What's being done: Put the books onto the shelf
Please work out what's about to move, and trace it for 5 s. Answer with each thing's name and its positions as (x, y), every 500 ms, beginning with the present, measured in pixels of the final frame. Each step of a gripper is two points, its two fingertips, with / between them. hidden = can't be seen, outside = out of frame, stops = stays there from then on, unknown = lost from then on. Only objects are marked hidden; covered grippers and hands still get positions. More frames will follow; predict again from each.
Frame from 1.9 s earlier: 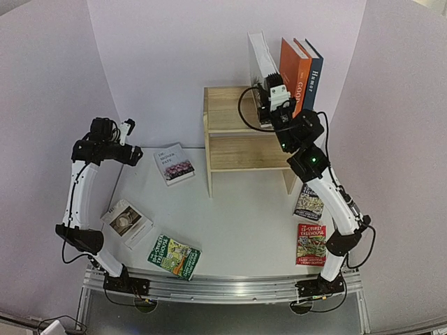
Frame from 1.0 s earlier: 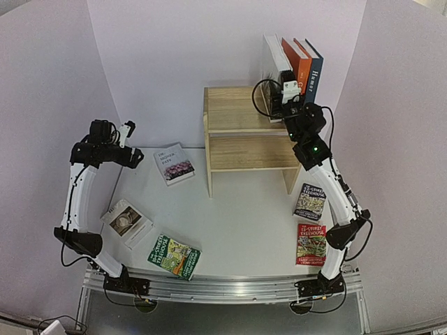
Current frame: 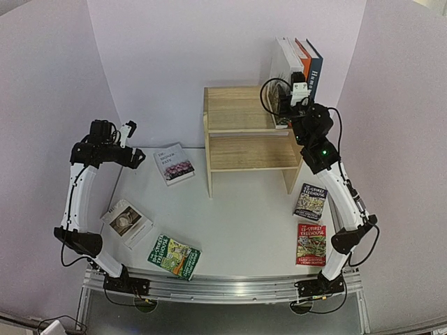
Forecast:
left gripper: (145, 158)/(146, 156) (145, 159)/(147, 156) (146, 159)/(147, 156) (146, 159)/(148, 157) (147, 160)/(148, 157) (148, 161)/(149, 158) (148, 163)/(150, 161) (149, 166)/(151, 163) (159, 175)/(163, 171) (173, 186)/(180, 178) (173, 192)/(178, 185)
right gripper: (279, 84)/(294, 84) (277, 90)/(295, 89) (276, 96)/(295, 95) (274, 102)/(292, 100) (273, 108)/(288, 105) (273, 110)/(287, 107) (275, 107)/(287, 105) (278, 104)/(288, 103) (281, 114)/(290, 114) (279, 138)/(285, 138) (261, 161)/(266, 158)

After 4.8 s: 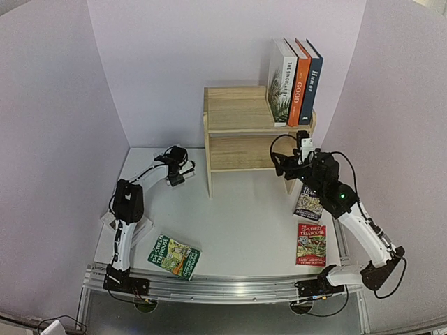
pink Designer Fate book: (174, 165) (169, 180) (163, 196) (158, 211) (160, 224) (164, 226) (166, 226) (177, 229) (184, 225) (186, 223) (187, 221)
left gripper: (175, 186)/(182, 179) (169, 200)/(174, 193) (163, 214)/(166, 207) (156, 228)/(158, 221) (157, 244)/(159, 236) (160, 246)/(161, 238) (163, 251)/(164, 233) (165, 221)/(167, 217) (172, 214)/(175, 211) stops
right gripper: (271, 155)/(275, 153) (247, 170)/(251, 166) (223, 184)/(227, 180) (200, 199)/(203, 193) (178, 215)/(192, 219) (169, 218)/(186, 228) (172, 220)/(181, 226) (181, 220)/(187, 223) (189, 221)/(193, 223) (191, 220)/(195, 223) (190, 217)/(194, 220)

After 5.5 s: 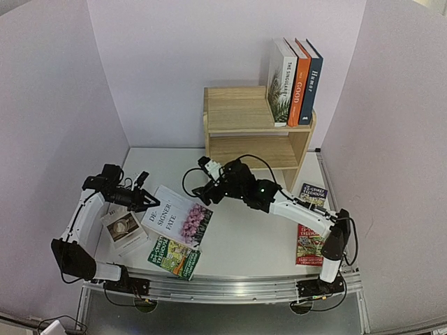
pink Designer Fate book: (177, 217) (164, 216) (163, 217) (165, 220) (174, 195) (213, 110) (249, 91) (257, 90) (259, 90) stops
left gripper: (158, 206)/(160, 203) (143, 210)/(147, 204) (140, 213)/(144, 206) (138, 218)/(145, 198) (121, 168)/(123, 165) (122, 172)/(123, 170) (123, 174)/(124, 172) stops
right gripper: (192, 191)/(200, 195) (165, 217)/(169, 226) (154, 210)/(158, 226) (157, 216)/(160, 226) (166, 195)/(176, 187) (211, 110)/(224, 107) (244, 92)/(258, 89) (251, 91)/(267, 89) (250, 92)/(270, 91) (250, 94)/(273, 93) (255, 91)/(275, 91)

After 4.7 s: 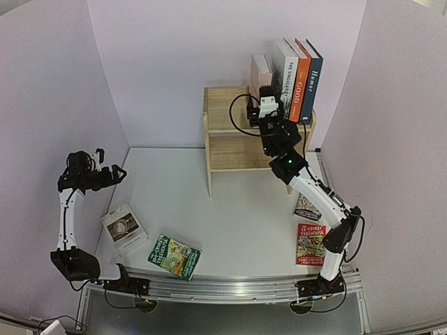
left gripper: (126, 175)/(126, 172) (126, 175)/(127, 172) (126, 175)/(127, 172) (127, 174)/(128, 172) (127, 174)/(128, 172) (128, 174)/(129, 172) (128, 174)/(130, 172) (129, 176)/(130, 173) (129, 178)/(130, 175) (129, 179)/(131, 177) (129, 187)/(130, 184)
right gripper: (250, 95)/(275, 94) (256, 91)/(275, 91) (256, 95)/(276, 93) (255, 97)/(277, 94) (252, 100)/(276, 95) (246, 101)/(271, 94) (237, 100)/(262, 93) (238, 100)/(264, 94) (243, 101)/(269, 95) (248, 102)/(274, 97) (247, 108)/(273, 101)

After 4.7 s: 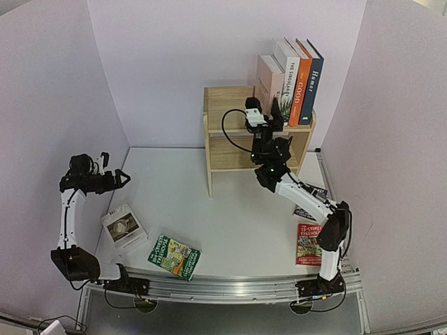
white book with coffee picture: (124, 229) (124, 229) (124, 229) (124, 229) (124, 229) (124, 226) (125, 226) (135, 226) (150, 209) (163, 207) (169, 210)
left gripper: (129, 180)/(131, 177) (128, 191)/(130, 189) (127, 202)/(129, 201) (126, 213)/(129, 211) (126, 215)/(129, 213) (129, 212)/(131, 210) (131, 211)/(133, 209) (130, 210)/(132, 207) (133, 196)/(136, 194) (139, 200)/(142, 198) (142, 205)/(145, 203)
right gripper: (249, 102)/(275, 97) (246, 111)/(272, 103) (242, 121)/(268, 110) (238, 130)/(265, 116) (221, 165)/(237, 159) (212, 183)/(222, 179) (209, 186)/(219, 182) (202, 192)/(211, 187) (175, 210)/(182, 204) (160, 216)/(165, 221) (156, 213)/(161, 226)

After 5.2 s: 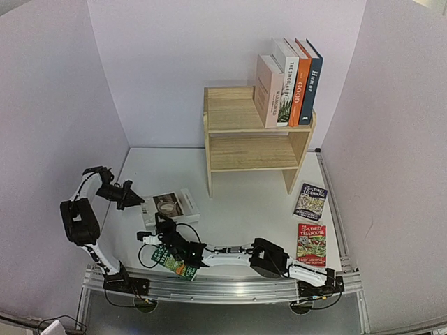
white book with coffee picture: (170, 210) (186, 183) (203, 153) (230, 109) (248, 88) (255, 87) stops
left gripper: (142, 204)/(145, 202) (135, 185)/(137, 183) (130, 169)/(131, 167) (134, 177)/(135, 175) (136, 181)/(137, 179) (136, 182)/(138, 180) (137, 182)/(138, 180) (139, 183)/(140, 181) stops
right gripper: (156, 213)/(161, 225) (174, 182)/(183, 184) (194, 149)/(207, 143) (222, 106)/(237, 103) (240, 85)/(256, 84) (247, 83)/(264, 83) (250, 82)/(266, 84) (248, 85)/(272, 86) (249, 84)/(272, 86) stops

